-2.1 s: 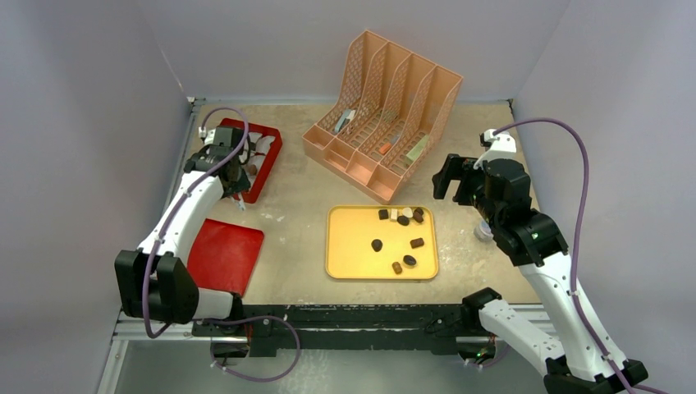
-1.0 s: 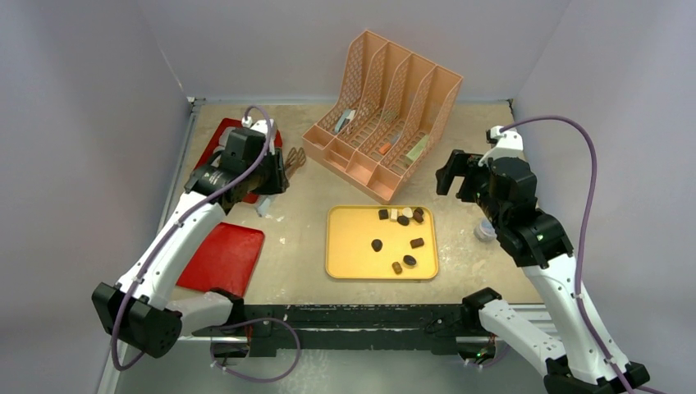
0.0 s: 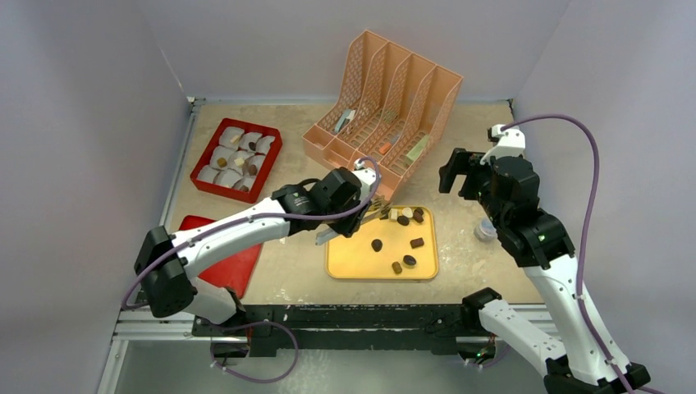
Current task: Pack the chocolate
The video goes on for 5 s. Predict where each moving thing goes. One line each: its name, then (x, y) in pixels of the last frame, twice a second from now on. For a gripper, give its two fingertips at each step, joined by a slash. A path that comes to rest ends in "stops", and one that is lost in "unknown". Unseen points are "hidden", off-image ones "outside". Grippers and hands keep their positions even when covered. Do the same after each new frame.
metal tongs: (356, 220) (359, 224) (362, 228) (362, 231) (361, 231) (355, 229) (348, 224) (339, 201) (295, 176) (256, 168) (227, 174)
robot's left gripper: (349, 221)/(357, 227) (352, 222)/(361, 229) (352, 228)/(361, 235) (356, 231)/(365, 238) (355, 231)/(363, 238) (349, 230)/(357, 236) (343, 226)/(351, 232) (336, 205)/(345, 209) (292, 174)/(303, 175) (248, 167)/(259, 166) (222, 183)/(232, 181)

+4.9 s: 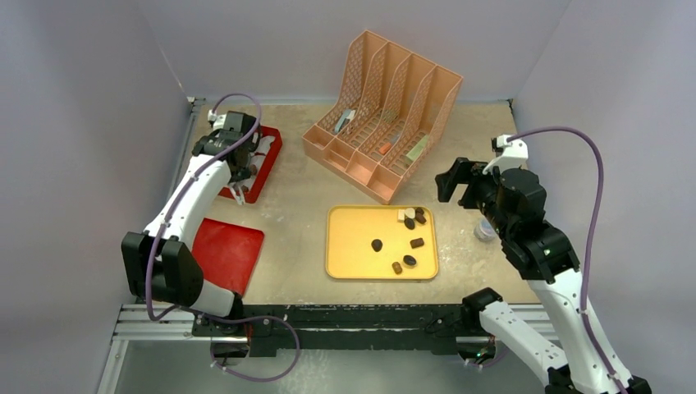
metal tongs: (227, 173) (223, 177) (221, 181) (221, 181) (222, 178) (241, 174) (281, 176) (291, 193) (299, 213) (300, 221) (300, 221)
robot's left gripper: (224, 180)/(234, 178) (222, 184)/(231, 182) (217, 187)/(227, 184) (216, 187)/(227, 183) (218, 184)/(229, 180) (234, 178)/(246, 174) (277, 180)/(288, 177) (298, 202)/(309, 201) (295, 218)/(306, 216) (291, 223)/(311, 221) (279, 215)/(300, 208)

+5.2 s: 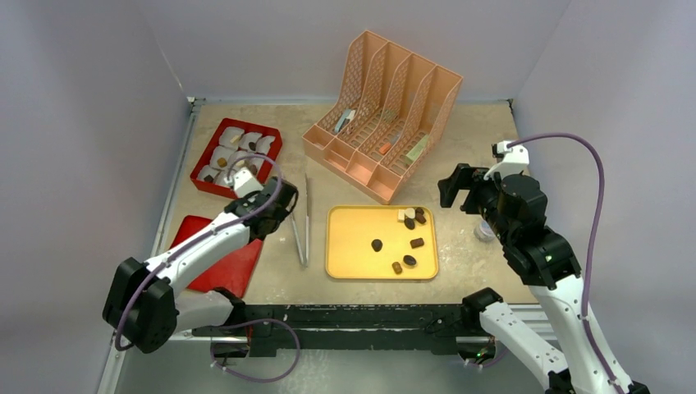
red box lid: (222, 257) (222, 257) (221, 256) (218, 250) (214, 244) (216, 238) (220, 230) (223, 223) (219, 225) (221, 223) (223, 220)
robot's left gripper: (268, 218)/(276, 211) (252, 227)/(255, 222) (253, 231)/(255, 227) (256, 229)/(256, 228) (253, 219)/(254, 217) (250, 212)/(251, 211) (248, 206)/(248, 205) (243, 198)/(244, 196) (242, 196)/(242, 194) stops
robot's right gripper: (440, 181)/(476, 182) (441, 180)/(476, 182) (441, 180)/(477, 181) (440, 178)/(475, 180) (420, 171)/(450, 170) (362, 173)/(384, 172) (283, 212)/(302, 203) (257, 223)/(274, 210) (247, 247)/(263, 232) (248, 247)/(265, 229) (235, 250)/(249, 237)

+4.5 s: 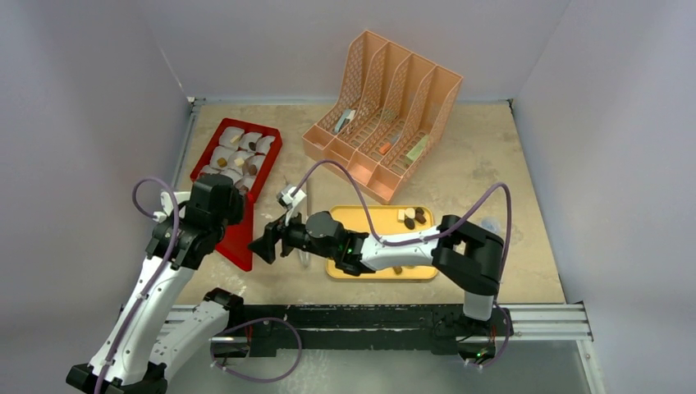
red box lid: (221, 223) (223, 220) (230, 201) (240, 178) (252, 151) (265, 124) (264, 130) (283, 121) (289, 105) (288, 102) (293, 98)
robot's left gripper: (242, 193)/(242, 192) (240, 191)/(240, 189) (236, 188)/(236, 186) (215, 173)/(211, 149) (235, 165)/(240, 144) (260, 156)/(263, 148) (263, 153)/(264, 150) (278, 147)/(279, 145) (281, 137)/(282, 136) (268, 142)/(273, 135) (173, 149)/(192, 121)
robot's right gripper: (247, 247)/(264, 229) (236, 250)/(249, 238) (255, 240)/(257, 238) (280, 180)/(283, 177) (300, 151)/(301, 149) (301, 149)/(303, 147) (302, 173)/(325, 147) (333, 150)/(359, 133) (331, 142)/(341, 142) (330, 138)/(330, 138) (315, 129)/(316, 130)

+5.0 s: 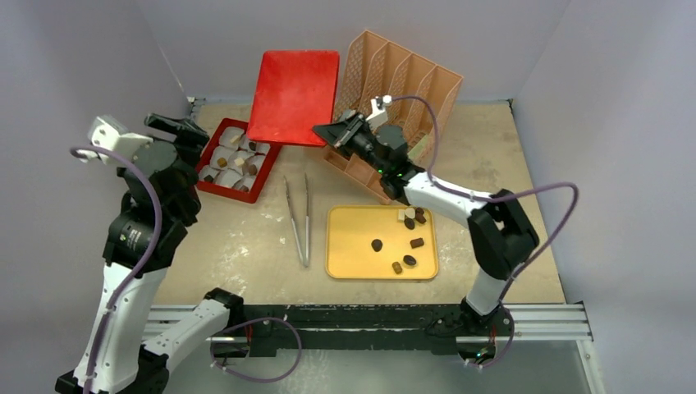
red box lid: (294, 98) (245, 116) (230, 145) (232, 146) (227, 150) (229, 150) (236, 152) (240, 161) stops
robot's left gripper: (171, 146)/(190, 118) (138, 142)/(166, 115) (121, 156)/(149, 129) (124, 157)/(153, 131) (126, 158)/(156, 132) (127, 159)/(157, 133) (159, 159)/(191, 138) (180, 152)/(209, 135) (168, 156)/(189, 137) (181, 166)/(199, 150) (193, 172)/(208, 160)
robot's right gripper: (313, 129)/(314, 131) (254, 140)/(256, 141) (239, 165)/(241, 167) (238, 167)/(240, 169) (234, 173)/(236, 174) (237, 174)/(239, 175) (242, 175)/(244, 177) (254, 180)/(265, 187) (262, 162)/(281, 170) (262, 164)/(281, 171) (266, 167)/(280, 172)

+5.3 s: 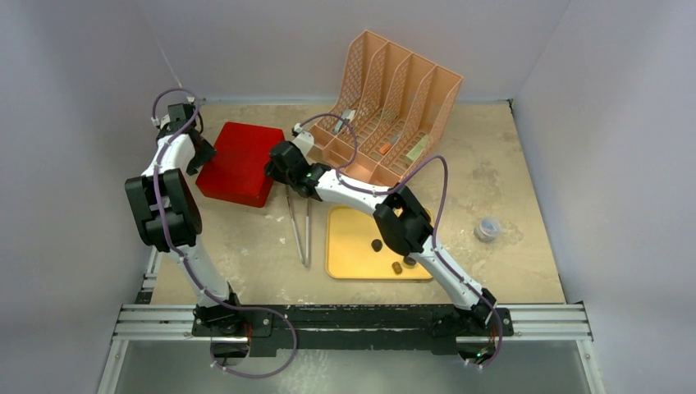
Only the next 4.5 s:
robot's left gripper: (196, 171)/(208, 161) (196, 155)/(208, 144) (225, 150)/(226, 150) (247, 185)/(248, 184) (244, 171)/(245, 170) (254, 190)/(255, 189) (239, 146)/(240, 145) (258, 134)/(258, 134) (270, 132)/(271, 132) (277, 133)/(277, 132)
robot's right gripper: (268, 167)/(278, 171) (269, 167)/(276, 170) (269, 168)/(275, 170) (270, 168)/(276, 170) (270, 168)/(276, 170) (272, 169)/(278, 171) (276, 158)/(294, 159) (297, 152)/(328, 148) (305, 164)/(336, 160) (305, 164)/(336, 160)

